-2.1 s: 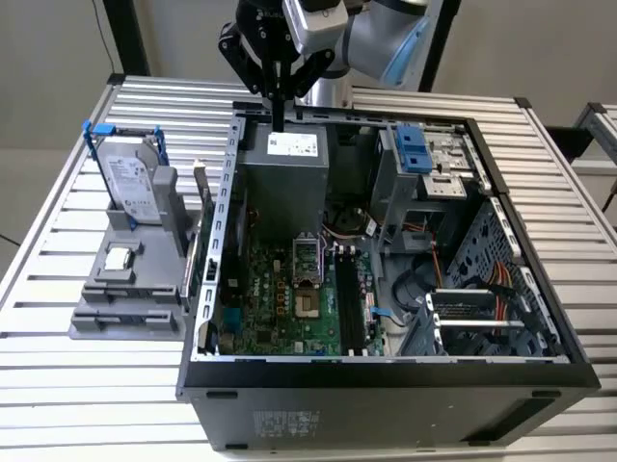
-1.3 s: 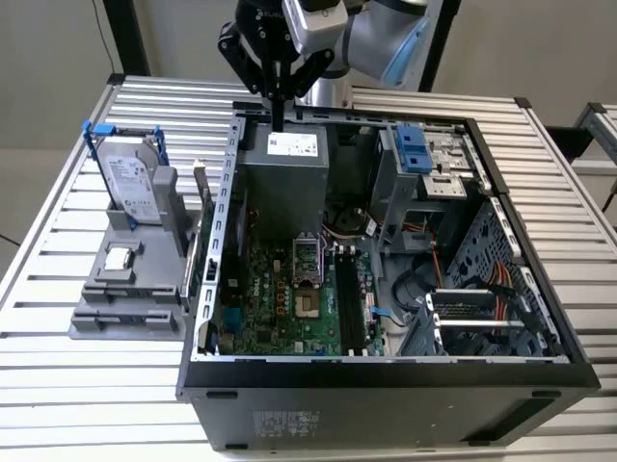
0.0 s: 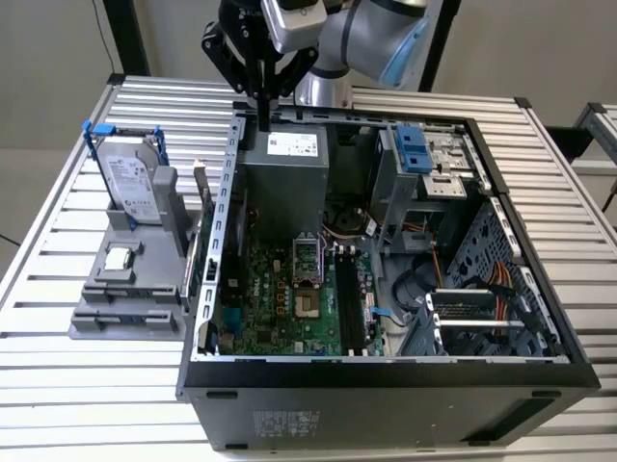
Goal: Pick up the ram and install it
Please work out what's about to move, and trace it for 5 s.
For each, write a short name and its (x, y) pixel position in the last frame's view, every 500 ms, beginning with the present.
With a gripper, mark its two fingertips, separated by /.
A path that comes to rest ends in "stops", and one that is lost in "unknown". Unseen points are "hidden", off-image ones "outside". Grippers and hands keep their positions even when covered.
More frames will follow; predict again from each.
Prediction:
black robot gripper: (261, 131)/(267, 131) (256, 131)/(262, 131) (251, 131)/(256, 131) (246, 130)/(251, 130) (241, 130)/(247, 130) (238, 130)/(244, 130) (234, 130)/(240, 130) (230, 130)/(235, 130) (225, 130)/(230, 130) (220, 130)/(226, 130) (215, 129)/(220, 129)

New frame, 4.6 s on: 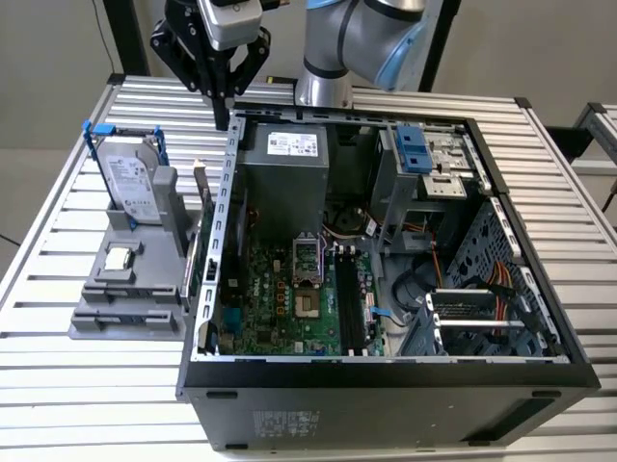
black robot gripper: (219, 130)/(225, 130) (213, 129)/(219, 129) (209, 129)/(215, 129) (205, 129)/(211, 129) (201, 129)/(206, 129) (195, 129)/(201, 129) (190, 128)/(196, 128) (184, 128)/(190, 128) (180, 128)/(186, 128) (177, 128)/(183, 128) (173, 128)/(178, 128)

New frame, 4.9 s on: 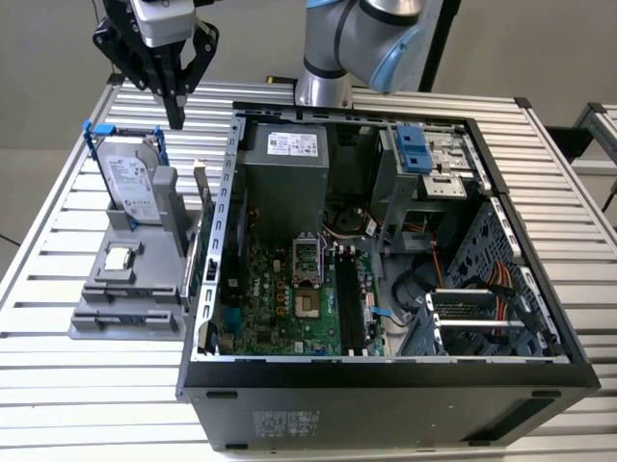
black robot gripper: (174, 128)/(179, 128) (169, 128)/(175, 128) (166, 128)/(172, 128) (163, 128)/(169, 128) (159, 128)/(165, 128) (154, 128)/(160, 128) (149, 127)/(155, 127) (145, 127)/(150, 127) (140, 127)/(146, 127) (135, 127)/(141, 127) (131, 127)/(136, 127)

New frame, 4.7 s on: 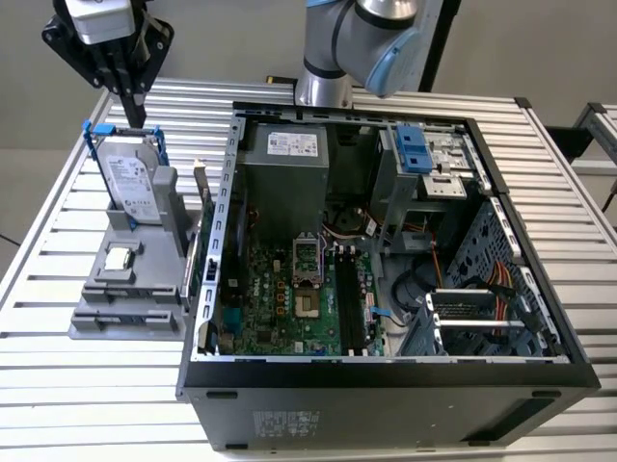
black robot gripper: (133, 127)/(139, 127) (129, 127)/(135, 127) (125, 127)/(131, 127) (121, 127)/(127, 127) (117, 127)/(122, 127) (113, 127)/(118, 127) (107, 127)/(113, 127) (102, 127)/(108, 127) stops

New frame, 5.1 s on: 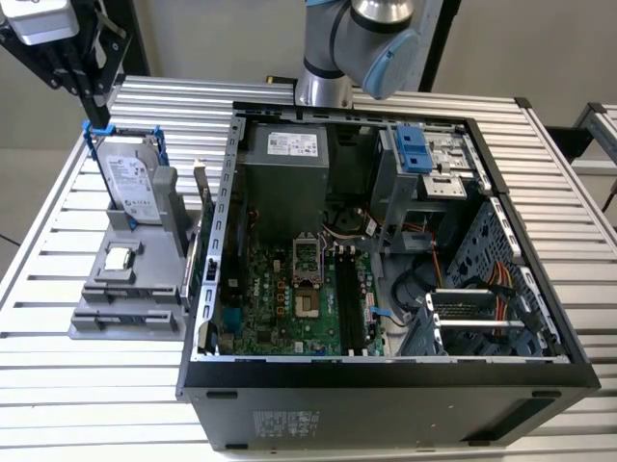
black robot gripper: (97, 128)/(103, 128) (95, 132)/(101, 132) (94, 136)/(99, 136) (92, 140)/(98, 140) (90, 144)/(95, 144) (87, 149)/(93, 149) (84, 153)/(90, 153) (82, 158)/(88, 158) (78, 165)/(84, 165) (75, 171)/(80, 171) (71, 178)/(77, 178)

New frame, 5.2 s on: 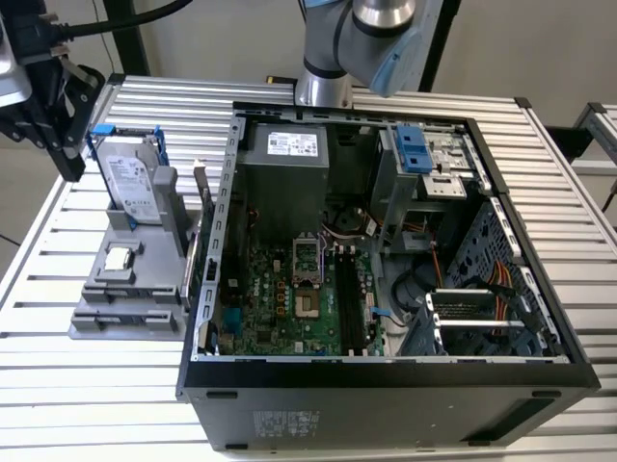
black robot gripper: (69, 180)/(75, 180) (67, 187)/(72, 187) stops

